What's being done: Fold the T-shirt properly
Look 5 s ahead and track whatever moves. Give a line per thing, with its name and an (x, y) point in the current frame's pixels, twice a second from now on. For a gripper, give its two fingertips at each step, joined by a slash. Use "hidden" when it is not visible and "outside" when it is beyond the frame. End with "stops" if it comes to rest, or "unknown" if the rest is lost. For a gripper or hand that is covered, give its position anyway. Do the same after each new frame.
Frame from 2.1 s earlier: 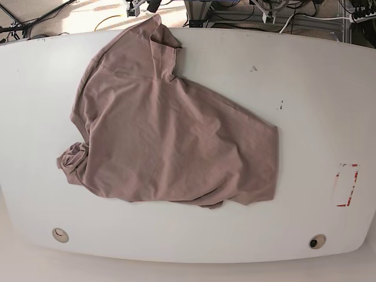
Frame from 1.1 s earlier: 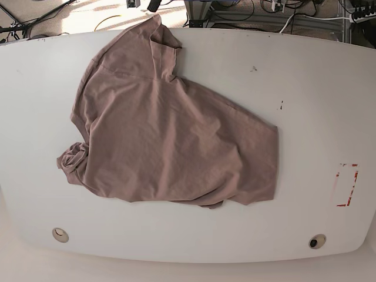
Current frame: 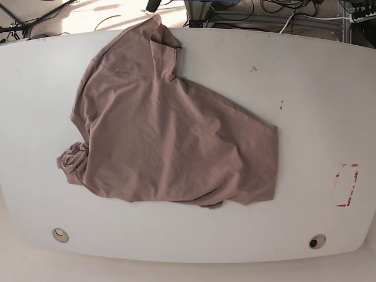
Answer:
robot's left gripper: (305, 5)/(292, 2) (313, 32)/(298, 31) (320, 52)/(292, 52) (320, 70)/(292, 70) (322, 83)/(294, 83) (322, 87)/(294, 87) (322, 88)/(294, 88) (320, 97)/(290, 98) (319, 130)/(284, 134) (291, 134)/(260, 139) (273, 139)/(259, 139)
robot's right gripper: outside (130, 31)/(121, 32) (120, 82)/(103, 84) (84, 108)/(66, 108) (78, 98)/(60, 98) (92, 72)/(75, 70) (100, 75)/(85, 72) (96, 73)/(95, 73) stops

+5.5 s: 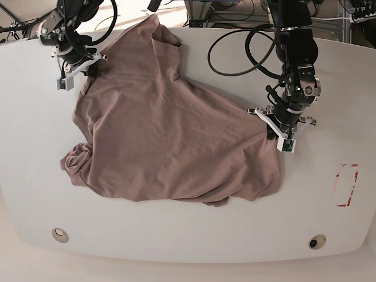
dusty pink T-shirt: (164, 130) (170, 145) (184, 184) (196, 222) (189, 236) (183, 198) (198, 147) (206, 116) (209, 109) (202, 108) (198, 107)
robot's left gripper: (271, 140)/(271, 140) (288, 166)/(287, 166) (297, 225)/(296, 224) outside outside (326, 217)/(325, 216) (312, 115)/(312, 114) (310, 72)/(310, 72) (316, 67)/(315, 67) (341, 72)/(322, 63) (343, 71)/(324, 64)
robot's right gripper: (94, 75)/(93, 74) (77, 110)/(76, 110) (53, 169)/(52, 169) (34, 254)/(33, 254) outside (42, 212)/(41, 212) (67, 126)/(66, 126) (77, 74)/(76, 74) (77, 65)/(77, 65) (78, 63)/(77, 63) (81, 67)/(80, 67)

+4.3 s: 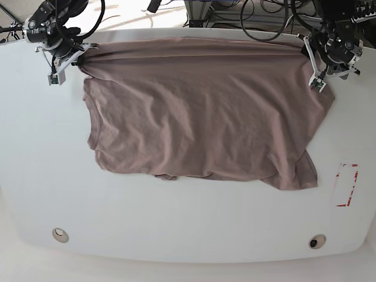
dusty pink T-shirt: (205, 108) (199, 107) (198, 107) (198, 107) (198, 107) (198, 105) (198, 102) (198, 99) (198, 95) stops
robot's left gripper: (328, 71)/(312, 61) (357, 69)/(338, 64) (333, 69)/(314, 63) (316, 66)/(298, 60) (304, 61)/(287, 55) (302, 60)/(301, 60) (322, 70)/(322, 70) (324, 70)/(323, 70) (328, 71)/(327, 71) (331, 72)/(331, 72) (332, 72)/(331, 72)
robot's right gripper: (78, 63)/(77, 63) (75, 63)/(75, 63) (81, 67)/(80, 67) (81, 67)/(81, 67) (81, 66)/(80, 66) (98, 70)/(77, 69) (81, 75)/(66, 71) (96, 65)/(81, 61) (80, 61)/(65, 56) (85, 54)/(71, 49) (104, 54)/(96, 51)

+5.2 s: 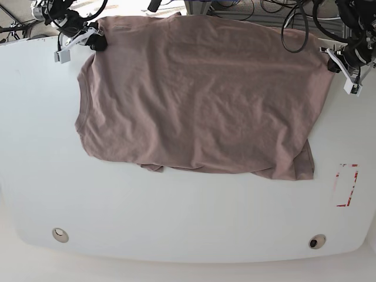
dusty pink T-shirt: (200, 93) (201, 105) (204, 147) (200, 199) (214, 253) (207, 230) (199, 160) (201, 127) (201, 127) (201, 132) (199, 136)
robot's left gripper: (332, 73)/(331, 72) (340, 100)/(340, 100) (357, 175)/(357, 175) (370, 261)/(369, 261) outside (375, 253)/(374, 253) (346, 143)/(345, 143) (341, 87)/(340, 87) (342, 91)/(341, 91) (349, 122)/(348, 122) (336, 123)/(335, 123)
robot's right gripper: (101, 49)/(100, 48) (86, 65)/(86, 65) (73, 139)/(73, 139) (58, 213)/(57, 213) outside (47, 249)/(47, 250) (69, 145)/(68, 145) (85, 85)/(84, 85) (88, 84)/(87, 84) (87, 106)/(86, 106) (87, 119)/(87, 119)

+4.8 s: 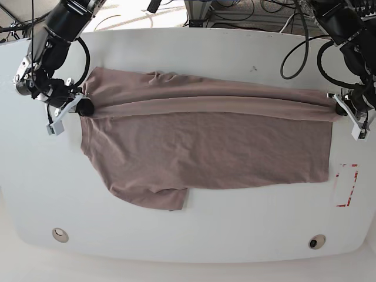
dusty pink T-shirt: (200, 135) (197, 137) (197, 137) (197, 137) (197, 137) (197, 137) (197, 137) (195, 135) (192, 132) stops
robot's left gripper: (340, 118)/(339, 117) (338, 126)/(325, 124) (343, 132)/(328, 130) (340, 118)/(325, 116) (329, 108)/(314, 104) (332, 100)/(317, 96) (323, 100)/(319, 99) (327, 98)/(325, 98) (350, 110)/(349, 110) (349, 101)/(333, 97) (334, 103)/(319, 99)
robot's right gripper: (88, 113)/(88, 113) (85, 121)/(73, 121) (88, 90)/(72, 86) (111, 94)/(96, 90) (109, 84)/(103, 82) (108, 86)/(100, 83) (105, 84)/(100, 83) (98, 76)/(97, 76) (94, 77)/(93, 77) (94, 83)/(93, 83) (93, 83)/(93, 83)

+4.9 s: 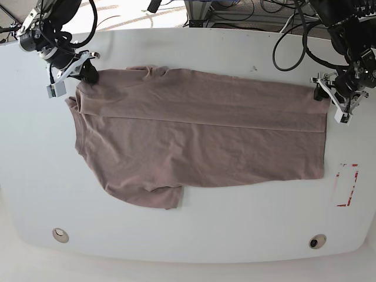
dusty pink T-shirt: (192, 132) (192, 132) (193, 132) (195, 132) (198, 135) (199, 139) (200, 141) stops
robot's left gripper: (334, 105)/(319, 101) (326, 100)/(321, 99) (329, 100)/(328, 99) (341, 109)/(340, 109) (343, 125)/(343, 125) (347, 144)/(346, 144) (341, 140)/(341, 140) (342, 135)/(335, 135) (344, 133)/(329, 132) (342, 126)/(328, 125) (339, 122)/(325, 122)
robot's right gripper: (93, 83)/(93, 83) (94, 82)/(94, 82) (95, 80)/(94, 80) (95, 80)/(94, 80) (100, 84)/(100, 84) (96, 102)/(96, 102) (93, 121)/(93, 121) (85, 124)/(70, 121) (87, 104)/(68, 102) (105, 108)/(87, 106) (106, 110)/(88, 108)

